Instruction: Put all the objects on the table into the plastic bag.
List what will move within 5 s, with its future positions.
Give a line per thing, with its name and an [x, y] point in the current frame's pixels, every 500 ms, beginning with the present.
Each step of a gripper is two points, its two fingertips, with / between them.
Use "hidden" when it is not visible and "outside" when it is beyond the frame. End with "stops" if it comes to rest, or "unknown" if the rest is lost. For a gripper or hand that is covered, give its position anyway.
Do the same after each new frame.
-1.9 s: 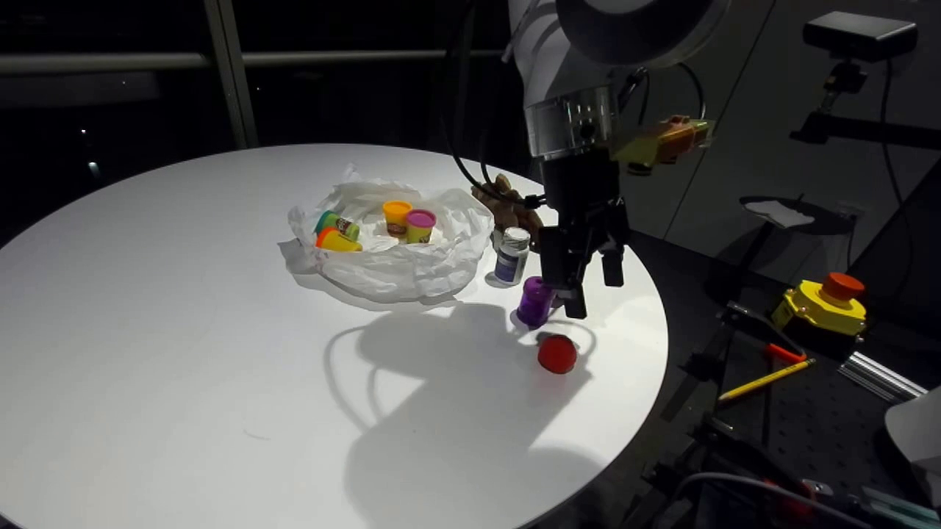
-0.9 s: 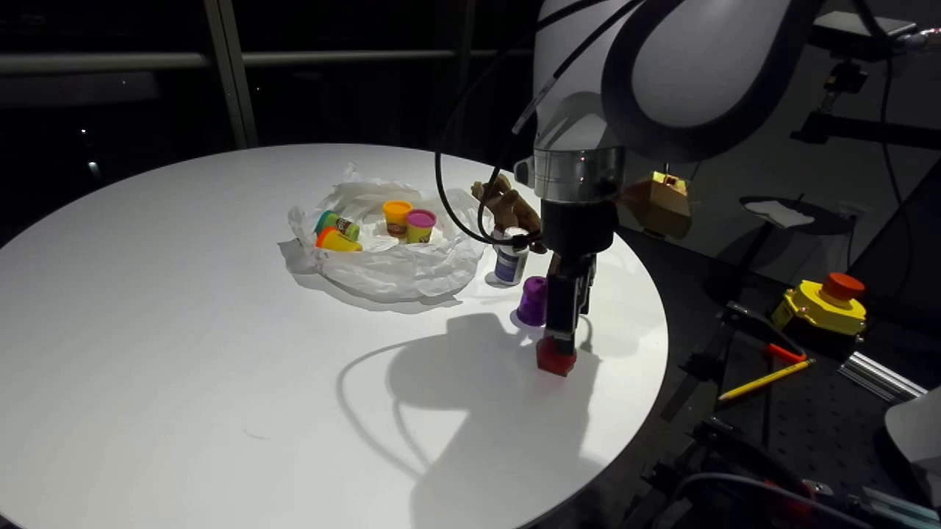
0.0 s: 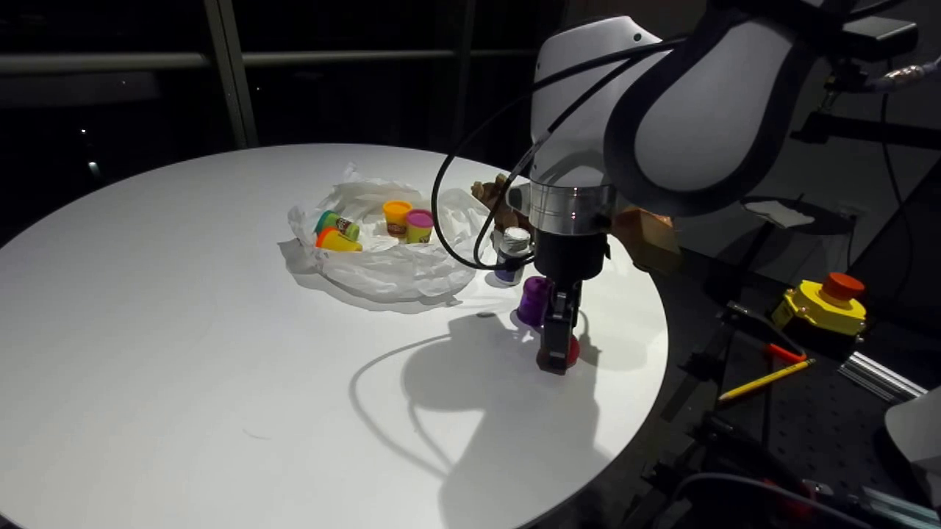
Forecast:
small red ball: [562, 350] [564, 348] [497, 282] [424, 212] [390, 201] [380, 226] [368, 237] stops
gripper: [562, 343]/[558, 366] [565, 343]/[560, 364] [485, 268]/[472, 285] [412, 182]/[395, 194] [391, 195]/[374, 205] [392, 246]/[376, 257] [374, 246]/[355, 262] [377, 222]/[349, 250] [389, 127]/[351, 146] [463, 133]/[417, 148] [525, 184]/[480, 203]

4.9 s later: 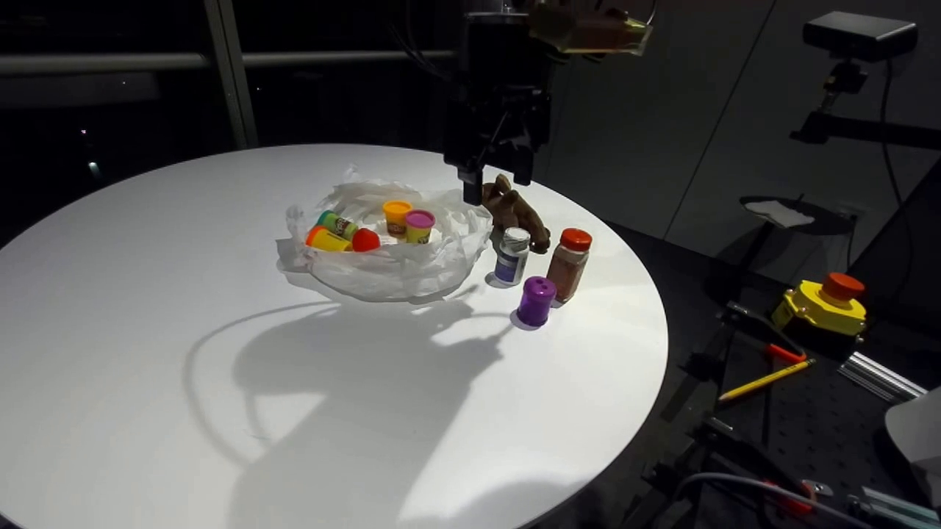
spice jar with red lid: [568, 266] [568, 266] [568, 266] [568, 266] [568, 266] [568, 266] [568, 266] [566, 263] [544, 229] [485, 168] [436, 166]
gripper: [519, 182]/[475, 201] [564, 177]/[523, 192] [595, 175]/[568, 191] [597, 189]/[583, 210] [587, 205]/[575, 229] [587, 216]/[575, 240] [590, 227]/[578, 251] [580, 239]/[574, 252] [567, 206]/[558, 218] [504, 130]/[488, 138] [445, 135]/[427, 142]

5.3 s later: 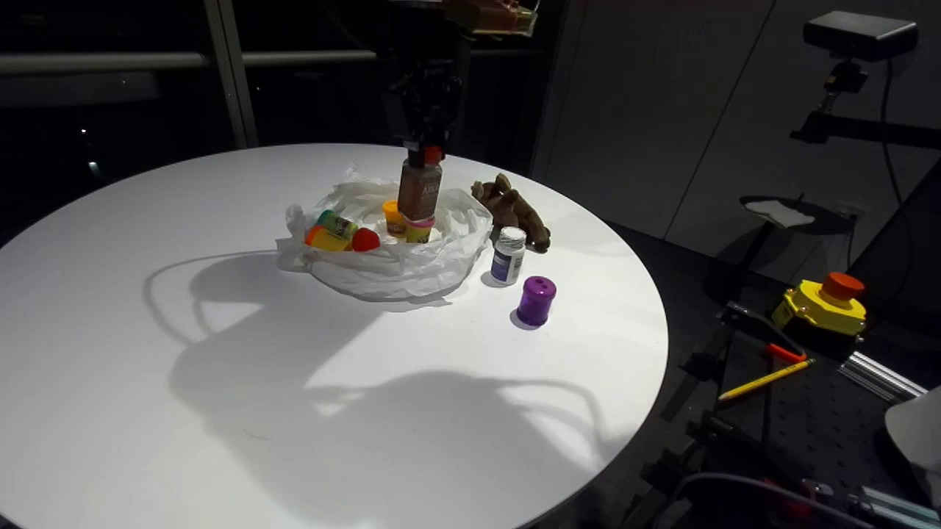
spice jar with red lid: [421, 182] [418, 197] [417, 211] [425, 217] stops
gripper: [438, 158]/[420, 166] [431, 195]/[415, 203] [432, 185]/[416, 194] [438, 192]/[424, 202] [439, 180]/[412, 198] [439, 167]/[405, 186] [474, 117]/[437, 131] [530, 168]/[503, 180] [535, 221]/[513, 238] [525, 233]/[503, 252] [514, 233]/[503, 243]

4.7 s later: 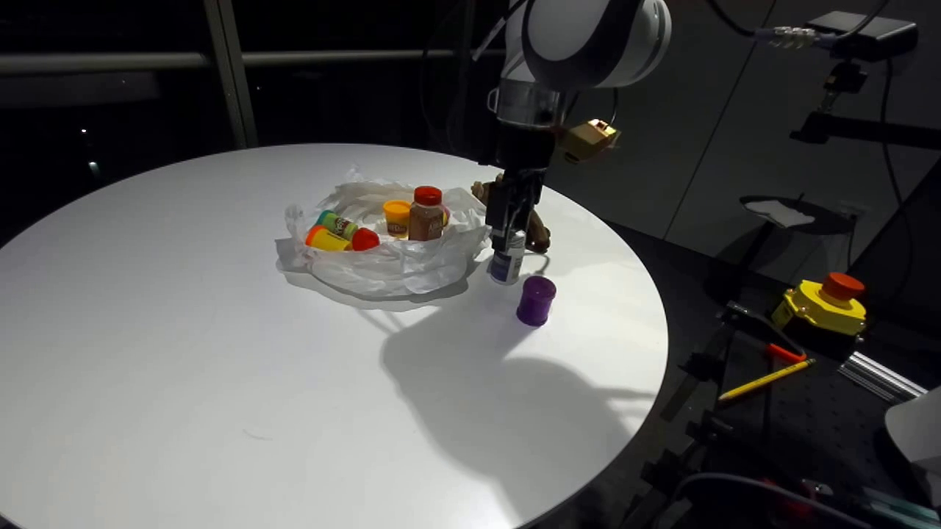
white pill bottle: [507, 256] [509, 252] [475, 206] [419, 158] [384, 170] [364, 181] [376, 194] [378, 204] stops
gripper: [519, 233]/[500, 249] [515, 232]/[504, 240] [485, 184]/[469, 193] [424, 126]/[404, 134] [391, 145]/[373, 154] [369, 158]/[352, 167] [384, 173]/[367, 182] [385, 181]/[369, 189] [385, 188]/[357, 201] [351, 132]/[307, 144] [394, 112]/[344, 119]

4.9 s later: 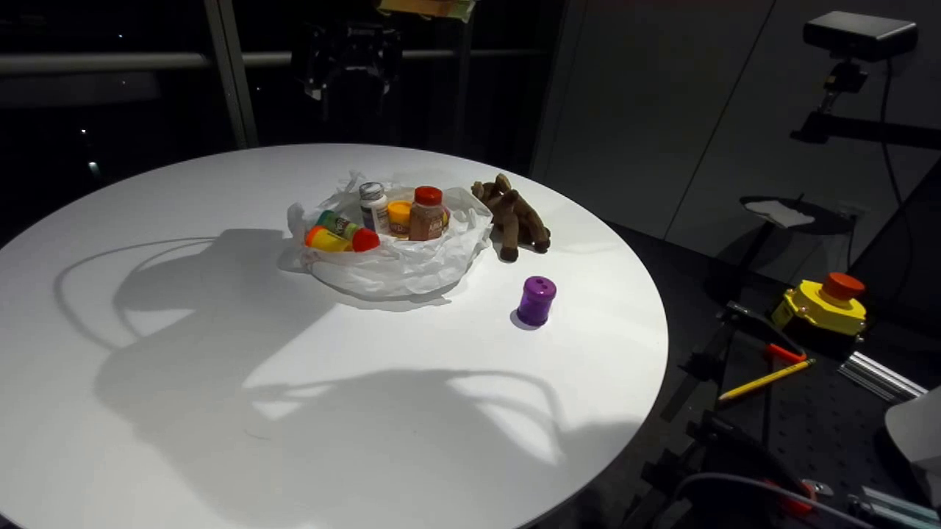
purple plastic container: [537, 301] [537, 301] [537, 301] [537, 301] [537, 301] [537, 301] [536, 301] [515, 274] [455, 204] [401, 180] [393, 197]
gripper: [375, 109]/[325, 116] [463, 139]/[418, 147] [582, 216]/[551, 236] [584, 240]/[568, 266] [564, 256]/[554, 285] [548, 266]/[540, 297] [542, 281]/[536, 306] [530, 278]/[525, 294] [460, 183]/[446, 197] [409, 174]/[393, 186] [403, 189]/[388, 202]

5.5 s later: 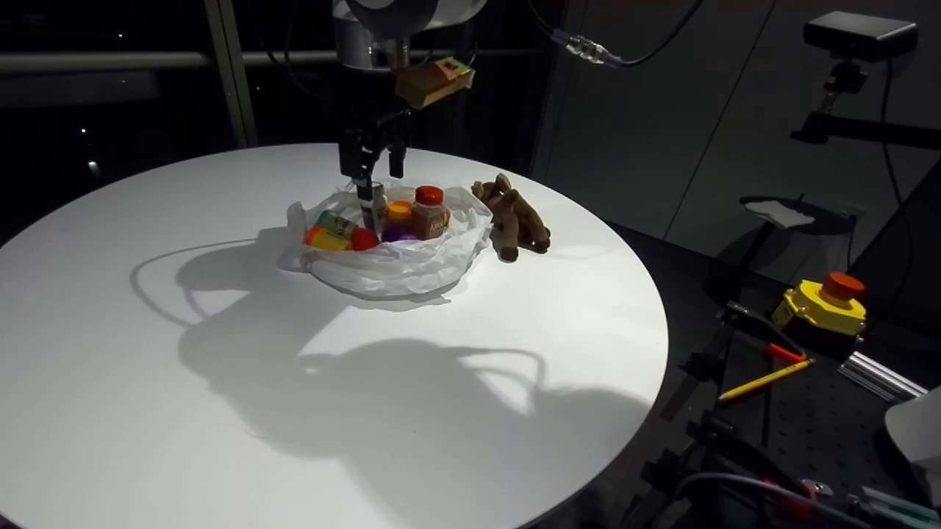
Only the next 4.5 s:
brown plush animal: [510, 215] [510, 215] [510, 215] [510, 215] [510, 215] [508, 209] [498, 179] [488, 149] [452, 132] [394, 127]
gripper: [397, 177]/[370, 198] [376, 116]/[337, 130] [463, 68]/[420, 65] [537, 125]/[499, 123] [537, 188]/[501, 191] [528, 198]/[494, 205] [520, 205]/[498, 211] [501, 169]/[496, 169] [458, 99]/[453, 99] [400, 117]/[395, 119]

